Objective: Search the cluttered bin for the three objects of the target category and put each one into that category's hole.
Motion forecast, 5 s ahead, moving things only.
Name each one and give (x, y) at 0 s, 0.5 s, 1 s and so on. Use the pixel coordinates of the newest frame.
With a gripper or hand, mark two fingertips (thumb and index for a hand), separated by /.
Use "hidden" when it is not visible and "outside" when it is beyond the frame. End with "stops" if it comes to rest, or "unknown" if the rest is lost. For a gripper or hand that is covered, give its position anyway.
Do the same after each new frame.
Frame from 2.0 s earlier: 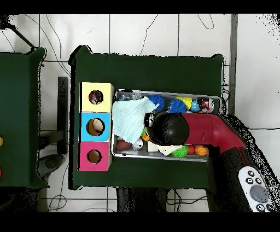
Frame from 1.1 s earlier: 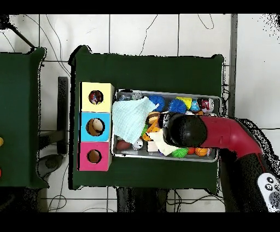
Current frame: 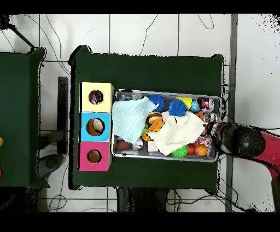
gripper: (208, 126)/(217, 129) (213, 127)/(222, 129) (212, 124)/(221, 126) (202, 123)/(211, 125) (198, 126)/(207, 128) (194, 128)/(203, 130) (192, 128)/(200, 130) (195, 128)/(204, 130) (204, 128)/(212, 130) (203, 129)/(212, 131) (200, 132)/(208, 134)

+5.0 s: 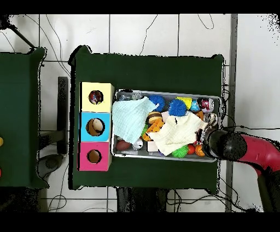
gripper: (199, 133)/(208, 135) (199, 137)/(207, 139) (198, 140)/(206, 142) (194, 142)/(201, 144) (197, 143)/(197, 143) (205, 143)/(205, 143) (217, 142)/(217, 142) (220, 143)/(220, 143) (216, 144)/(216, 144) (211, 144)/(218, 146) (208, 144)/(216, 147)

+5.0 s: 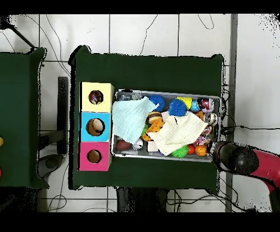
colorful polka-dot cloth: (203, 136) (203, 136) (203, 136) (203, 136) (203, 136) (203, 136) (203, 136) (202, 136) (203, 136) (212, 134) (223, 130)
gripper: (208, 144)/(216, 147) (204, 142)/(213, 144) (199, 141)/(207, 142) (192, 141)/(200, 143) (194, 142)/(202, 144) (199, 142)/(207, 144) (197, 139)/(205, 141) (195, 135)/(195, 135) (197, 134)/(197, 134) (209, 133)/(209, 133) (218, 132)/(218, 132)

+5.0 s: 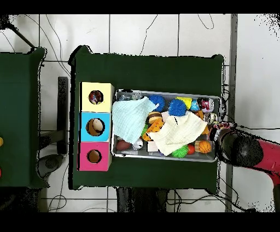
colorful polka-dot cloth: (223, 130) (217, 126) (206, 122) (190, 117) (171, 112) (150, 112) (125, 114) (114, 110) (107, 110) (101, 112) (97, 113)
gripper: (218, 132)/(218, 132) (213, 130)/(213, 130) (200, 127)/(200, 127) (186, 121)/(186, 121) (168, 116)/(168, 116) (148, 117)/(148, 117) (120, 119)/(120, 119) (108, 114)/(108, 114) (105, 112)/(105, 112) (97, 118)/(97, 118) (91, 118)/(91, 118)

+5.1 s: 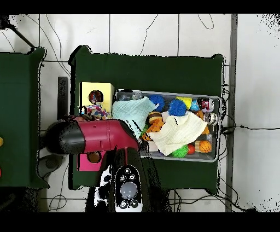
colorful polka-dot cloth: (96, 113) (96, 108) (96, 103) (96, 101) (96, 100) (97, 101) (96, 100) (94, 99) (94, 98) (94, 98) (90, 99)
human hand: outside outside outside outside outside (14, 85)/(19, 98) (3, 105)/(7, 119) (0, 114)/(1, 125) (0, 113)/(2, 119) (0, 115)/(1, 120) (0, 110)/(2, 120)
gripper: (91, 118)/(91, 118) (90, 112)/(90, 112) (90, 108)/(90, 108) (89, 105)/(89, 105) (91, 106)/(91, 106) (93, 108)/(93, 108) (92, 108)/(92, 108) (90, 104)/(90, 104) (89, 103)/(89, 103) (89, 103)/(89, 103) (83, 104)/(83, 104)

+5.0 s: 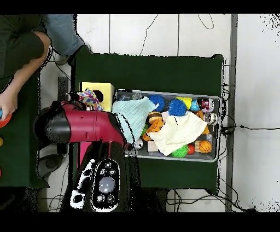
colorful polka-dot cloth: (90, 99) (87, 98) (91, 98) (105, 93) (110, 92) (102, 93) (94, 93) (95, 93) (98, 93) stops
human hand: (0, 110)/(2, 120) (4, 111)/(10, 120) (5, 113)/(12, 120) (8, 113)/(13, 122) (9, 113)/(14, 122) (7, 113)/(12, 121) (0, 111)/(5, 119) (0, 111)/(1, 119) outside outside outside
gripper: (83, 104)/(83, 104) (80, 104)/(80, 104) (85, 103)/(85, 103) (102, 97)/(102, 97) (106, 96)/(106, 96) (96, 99)/(96, 99) (86, 99)/(86, 99) (86, 97)/(86, 97) (90, 96)/(90, 96) (90, 96)/(90, 96) (88, 96)/(93, 97)

